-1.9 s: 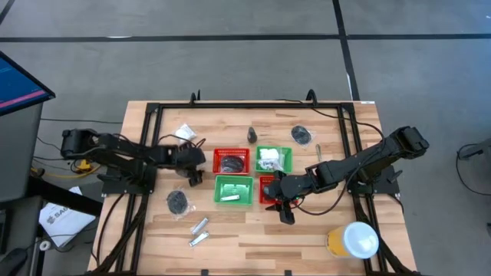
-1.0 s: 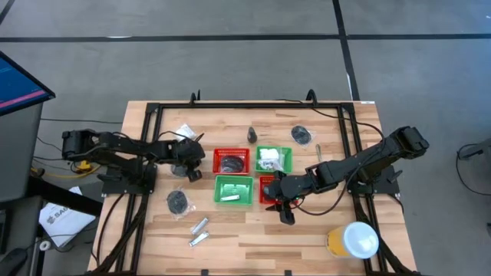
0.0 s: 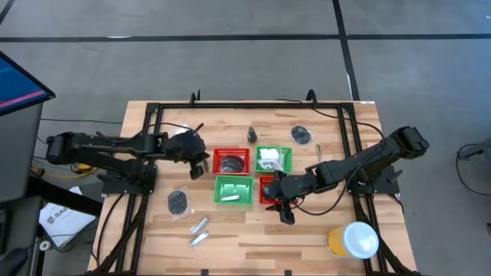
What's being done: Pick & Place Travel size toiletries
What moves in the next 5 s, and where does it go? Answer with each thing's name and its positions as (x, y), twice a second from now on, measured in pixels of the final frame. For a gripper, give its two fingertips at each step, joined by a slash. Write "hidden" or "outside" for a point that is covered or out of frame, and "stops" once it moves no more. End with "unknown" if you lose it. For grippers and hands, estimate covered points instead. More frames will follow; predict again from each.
black scrubber in clear bag: (199, 163) (211, 163) (222, 163) (229, 163) stops
robot's left gripper: (209, 156)/(209, 156) (220, 148)/(220, 148) (228, 151)/(228, 151) (232, 152)/(232, 152) (228, 150)/(229, 154) (215, 187)/(216, 191) (209, 205)/(210, 209) (204, 218)/(205, 223) stops

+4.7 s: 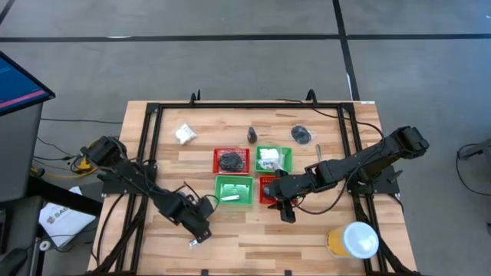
robot's left gripper: (204, 220)/(206, 224) (203, 222)/(204, 224) (206, 222)/(207, 225) (215, 211)/(216, 213) (231, 190)/(232, 192) (235, 182)/(236, 185) (233, 178)/(235, 182) (234, 176)/(236, 180) (233, 198)/(233, 203) (219, 230)/(219, 234) (206, 243)/(207, 247)

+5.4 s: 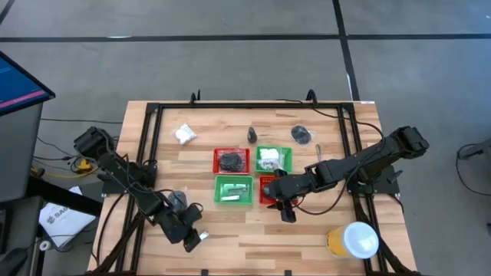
silver nail clipper: (199, 239) (199, 239) (199, 239) (200, 238) (200, 238) (203, 231) (214, 213) (228, 192) (233, 189) stops
robot's left gripper: (198, 238)/(200, 241) (197, 237)/(199, 241) (196, 234)/(200, 241) (197, 238)/(201, 243) (197, 238)/(198, 239) (203, 232)/(203, 232) (214, 212)/(214, 212) (226, 188)/(226, 188) (233, 187)/(233, 187) (233, 185)/(234, 186) (234, 177)/(235, 183)

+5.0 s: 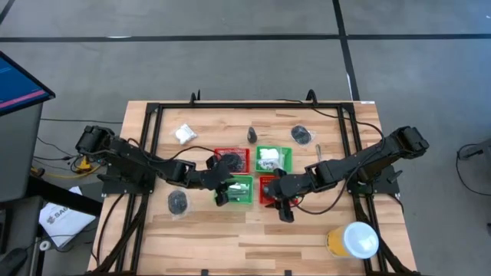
robot's right gripper: (266, 207)/(265, 198) (266, 179)/(269, 171) (282, 154)/(286, 150) (305, 151)/(309, 148) (316, 150)/(320, 148) (317, 153)/(321, 151) (315, 153)/(319, 152) (317, 155)/(321, 154) (317, 154)/(317, 154) (307, 148)/(307, 148) (285, 145)/(285, 144)

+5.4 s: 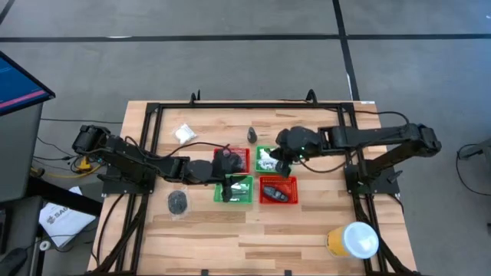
silver nail clipper: (269, 155) (256, 171) (241, 179) (241, 182) (242, 185) (243, 188) (242, 192) (234, 197) (231, 188) stops
robot's left gripper: (245, 171)/(247, 176) (251, 175)/(251, 181) (252, 177)/(252, 183) (252, 181)/(251, 187) (252, 183)/(252, 184) (251, 184)/(251, 185) (246, 195)/(246, 195) (232, 201)/(232, 202) (226, 189)/(226, 189) (226, 184)/(226, 185) (226, 183)/(227, 186)
robot's right gripper: (270, 155)/(271, 154) (261, 171)/(261, 170) (247, 178)/(247, 178) (242, 179)/(242, 178) (241, 179)/(241, 178) (242, 181)/(242, 178) (245, 182)/(245, 179) (249, 184)/(249, 180) (254, 190)/(254, 187) (256, 197)/(256, 193) (256, 197)/(256, 193)

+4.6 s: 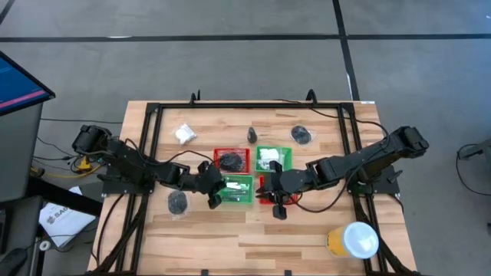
white cotton in clear bag: (185, 134) (185, 134) (185, 134) (185, 134) (185, 134) (185, 134) (185, 134) (185, 134) (185, 134) hidden (201, 143)
robot's left gripper: (226, 184)/(226, 186) (226, 182)/(227, 185) (222, 168)/(223, 171) (198, 148)/(201, 151) (188, 141)/(191, 143) (178, 138)/(186, 143) (178, 137)/(187, 143) (178, 138)/(188, 144) (183, 142)/(183, 142) (184, 142)/(184, 142) (192, 142)/(192, 142)

